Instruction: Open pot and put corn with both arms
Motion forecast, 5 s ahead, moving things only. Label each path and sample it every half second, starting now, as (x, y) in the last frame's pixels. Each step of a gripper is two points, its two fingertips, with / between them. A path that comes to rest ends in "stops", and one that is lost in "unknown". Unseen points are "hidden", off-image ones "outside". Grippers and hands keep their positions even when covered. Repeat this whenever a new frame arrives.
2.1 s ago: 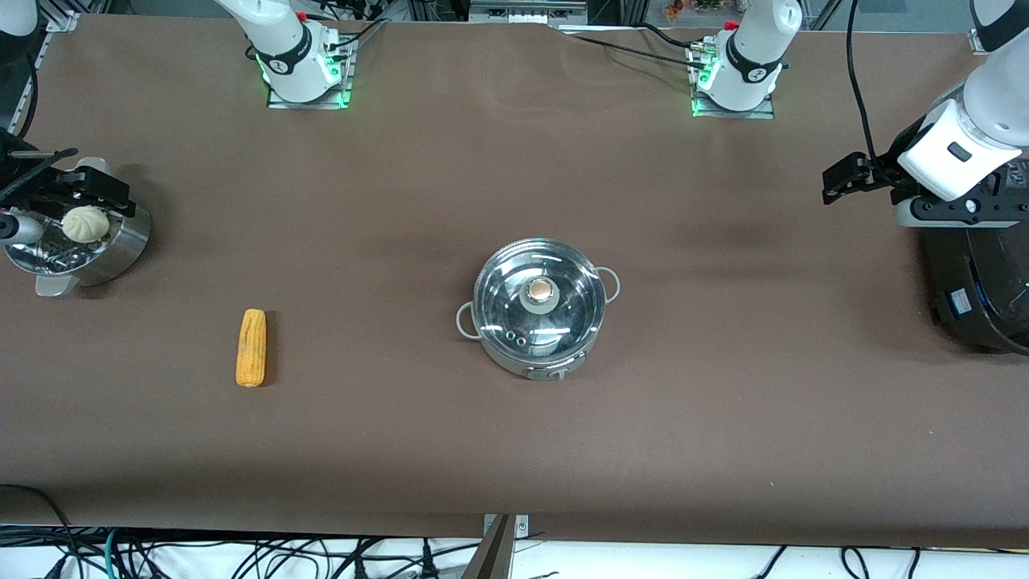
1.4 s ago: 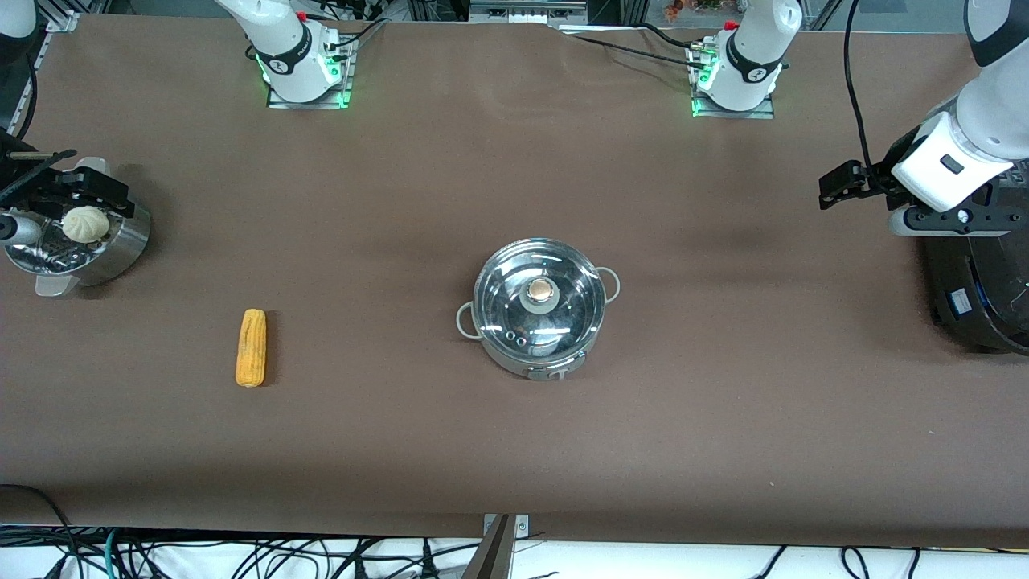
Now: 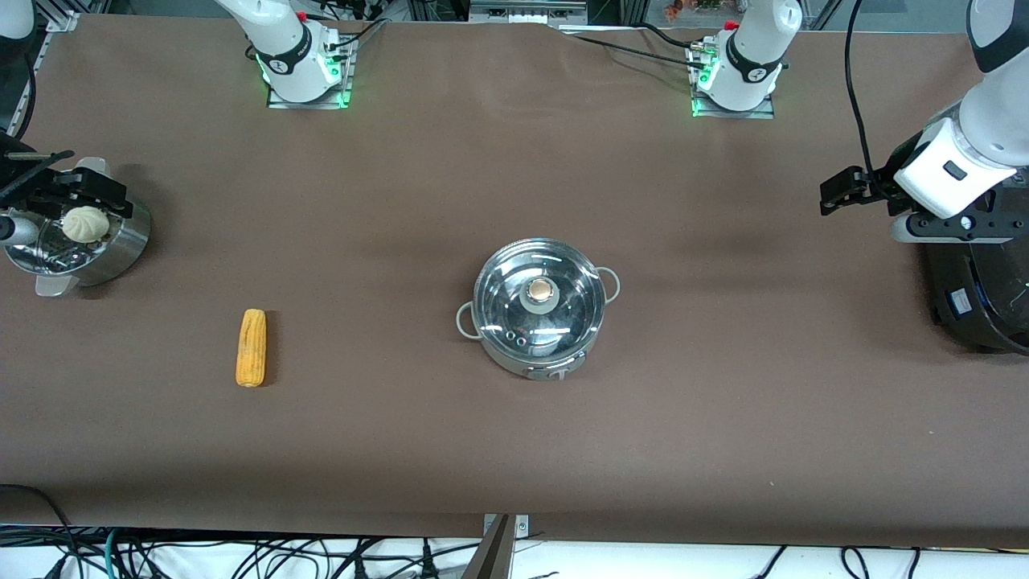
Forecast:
yellow corn cob: (251, 347) (251, 347) (251, 347) (251, 347) (251, 347) (251, 347) (252, 347) (247, 346) (221, 338) (226, 324) (319, 301)
glass pot lid with knob: (539, 299) (539, 299) (539, 299) (539, 299) (539, 299) (539, 299) (539, 299) (540, 299) (546, 298) (577, 290) (661, 275)
robot's left gripper: (825, 208)/(888, 209) (823, 207)/(886, 208) (745, 205)/(808, 215) (601, 245)/(658, 260) (526, 261)/(577, 274) (512, 283)/(560, 296) (520, 291)/(552, 300) (525, 293)/(549, 300) (526, 289)/(550, 297) (561, 279)/(588, 285) (646, 263)/(675, 269)
robot's right gripper: (62, 214)/(127, 212) (62, 214)/(127, 212) (69, 229)/(133, 228) (122, 297)/(178, 295) (188, 343)/(235, 341) (212, 345)/(256, 342) (228, 346)/(269, 343) (242, 346)/(261, 345) (225, 349)/(238, 348) (201, 318)/(216, 316) (313, 300)/(328, 297)

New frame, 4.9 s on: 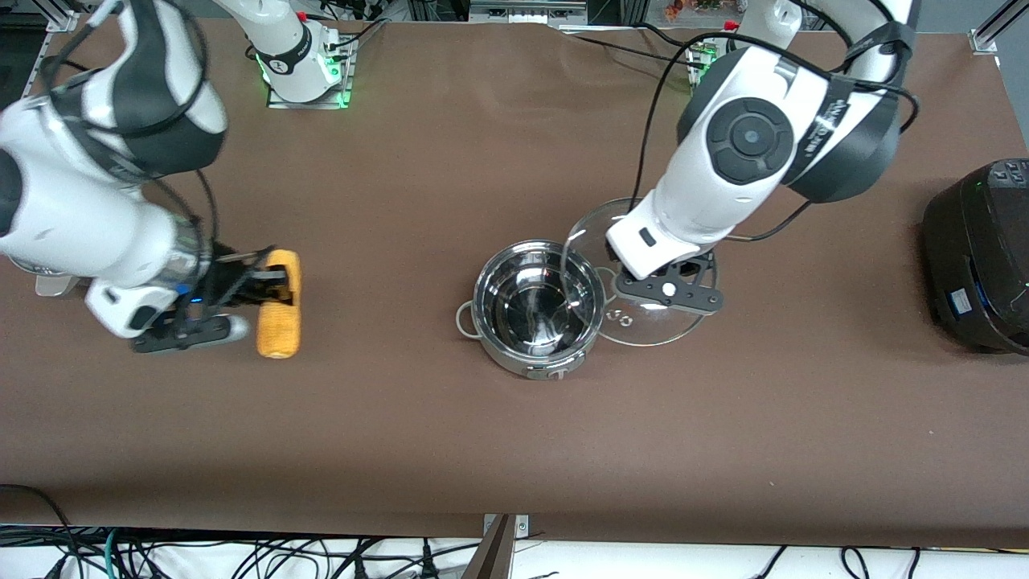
yellow corn cob: (280, 304) (433, 293) (491, 302) (535, 309) stops
glass pot lid with knob: (638, 273) (726, 279) (741, 291) (751, 301) (746, 302) stops
robot's left gripper: (627, 264)/(657, 271) (725, 279)/(754, 285) (771, 304)/(796, 310) (746, 300)/(769, 307) (740, 296)/(763, 302) (744, 295)/(788, 307) (795, 236)/(852, 249) (853, 183)/(922, 196) (836, 206)/(902, 217) (842, 187)/(908, 196) (840, 180)/(905, 188)
robot's right gripper: (274, 303)/(289, 300) (429, 292)/(445, 289) (515, 296)/(528, 293) (526, 311)/(539, 308) (518, 313)/(545, 307) (492, 315)/(540, 304) (365, 314)/(422, 308) (227, 305)/(284, 311) (87, 248)/(141, 264) (44, 182)/(100, 198) (50, 195)/(113, 197)

